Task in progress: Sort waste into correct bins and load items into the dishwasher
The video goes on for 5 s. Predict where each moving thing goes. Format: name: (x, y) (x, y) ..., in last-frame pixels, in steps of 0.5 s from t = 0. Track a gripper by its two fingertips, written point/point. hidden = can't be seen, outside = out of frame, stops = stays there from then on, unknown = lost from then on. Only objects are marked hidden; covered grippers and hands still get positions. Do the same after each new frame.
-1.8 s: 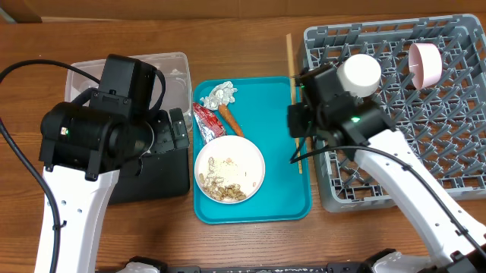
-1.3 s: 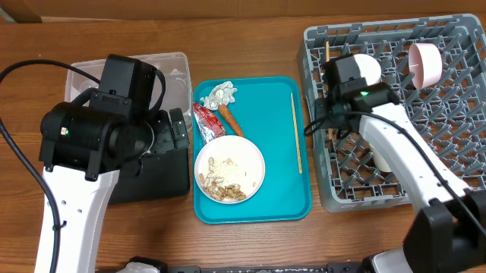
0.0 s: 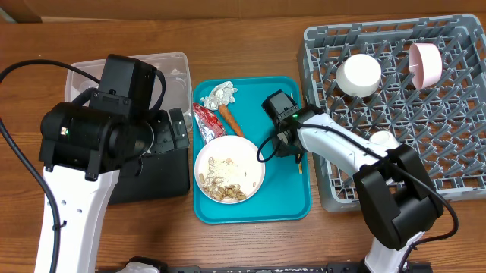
wooden chopstick: (296, 133) (287, 135) (301, 115) (321, 90) (332, 103) (331, 119) stops
robot's left gripper: (131, 145)/(179, 132) (131, 145)/(179, 132) (131, 145)/(179, 132) (131, 145)/(179, 132) (131, 145)/(179, 133) (131, 145)/(179, 133) (131, 145)/(179, 132) (139, 143)/(185, 130) (151, 127)/(196, 113) (169, 118)/(215, 110) (209, 121)/(240, 116)
robot's right gripper: (288, 148)/(298, 145) (287, 149)/(292, 148) (287, 153)/(288, 153) (313, 102)/(313, 102) (322, 115)/(342, 111) (298, 119)/(319, 115) (273, 127)/(302, 121) (258, 119)/(294, 115) (298, 108)/(343, 104) (320, 99)/(365, 105) (320, 98)/(365, 105)

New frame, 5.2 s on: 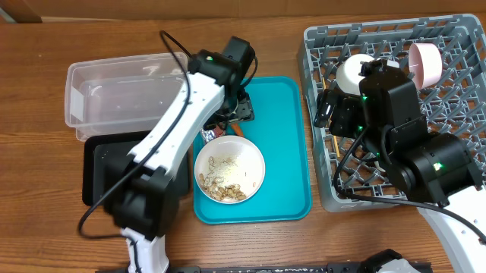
orange carrot: (232, 122) (232, 122) (233, 118) (232, 111) hidden (189, 145) hidden (189, 145) (186, 150) (184, 157) (189, 153)
white plate with food scraps: (229, 169) (229, 169) (229, 169) (229, 169) (231, 170) (234, 172) (234, 172) (234, 172) (236, 175) (238, 178) (238, 178)
robot's left gripper: (217, 126)/(243, 119) (230, 133)/(247, 127) (237, 125)/(240, 124) (215, 121)/(221, 119) (167, 154)/(174, 151) (158, 156)/(182, 147) (174, 161)/(192, 151) (171, 153)/(186, 141) (171, 151)/(184, 141) (175, 146)/(176, 145) (174, 148)/(175, 148)

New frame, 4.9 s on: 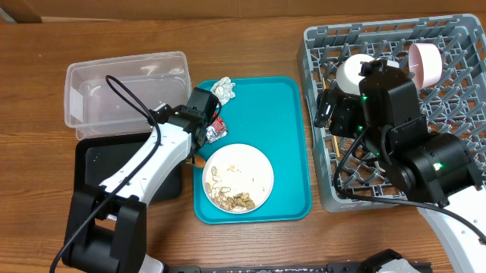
orange carrot: (188, 154) (192, 150) (193, 150) (193, 151) (193, 151) (193, 152) (192, 152) (194, 145) (202, 135) stops
robot's left gripper: (175, 147)/(175, 147) (165, 159)/(166, 158) (158, 159)/(167, 153) (190, 142)/(214, 115) (189, 166)/(203, 142) (187, 165)/(198, 147) (189, 161)/(193, 155) (168, 159)/(175, 149) (148, 163)/(150, 159) (191, 143)/(209, 125) (199, 150)/(215, 134)

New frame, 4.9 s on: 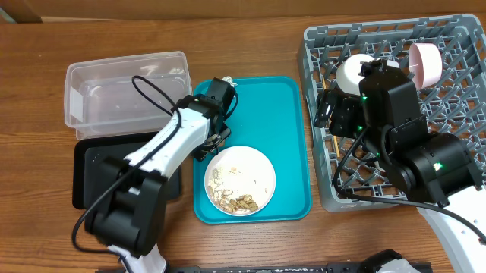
orange carrot: (205, 136) (207, 134) (207, 135) (207, 136) (207, 138) (186, 148) (160, 160) (143, 180) (131, 197) hidden (131, 197)
robot's left gripper: (198, 151)/(214, 137) (199, 143)/(213, 129) (199, 144)/(211, 132) (201, 144)/(208, 137) (203, 143)/(206, 139) (198, 147)/(202, 144) (163, 156)/(167, 151) (128, 198)/(147, 167) (158, 116)/(192, 102) (201, 97)/(236, 98) (202, 96)/(235, 100)

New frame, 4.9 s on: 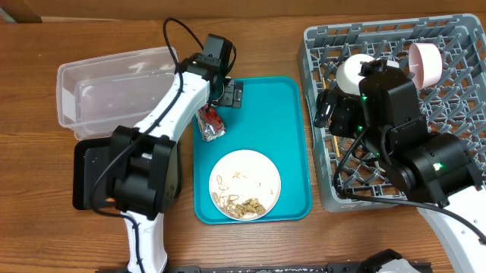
crumpled white napkin: hidden hidden (209, 84) (144, 82) (130, 97) (130, 104) (130, 104) (130, 104) (130, 104) (130, 104) hidden
red and silver wrapper: (208, 120) (208, 120) (209, 121) (209, 121) (209, 121) (209, 121) (209, 121) hidden (141, 93) (156, 92) (163, 92)
robot's left gripper: (201, 95)/(234, 98) (217, 92)/(224, 92) (216, 73)/(216, 73) (134, 68)/(135, 68) (154, 80)/(181, 72) (211, 107)/(243, 108) (209, 127)/(219, 127) (206, 99)/(206, 99) (131, 88)/(141, 84) (160, 102)/(192, 94) (172, 98)/(204, 95)

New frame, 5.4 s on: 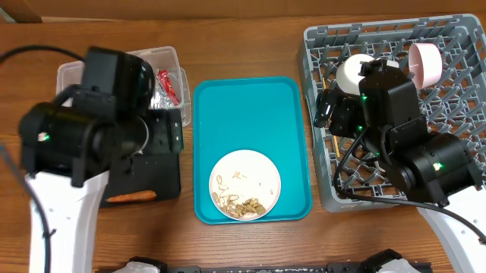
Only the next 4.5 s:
white plate with food scraps: (245, 185) (248, 179) (252, 173) (246, 162) (231, 152) (226, 152) (226, 152) (226, 152) (224, 153) (216, 159)
teal tray: (252, 150) (252, 150) (252, 150) (249, 150) (242, 150) (236, 151) stops
robot's left gripper: (137, 138)/(179, 133) (204, 156)/(224, 157) (209, 168)/(221, 168) (219, 160)/(219, 160) (185, 151)/(210, 148) (215, 146)/(232, 149) (236, 176)/(248, 180) (233, 181)/(246, 187) (239, 176)/(248, 180) (242, 176)/(243, 176)

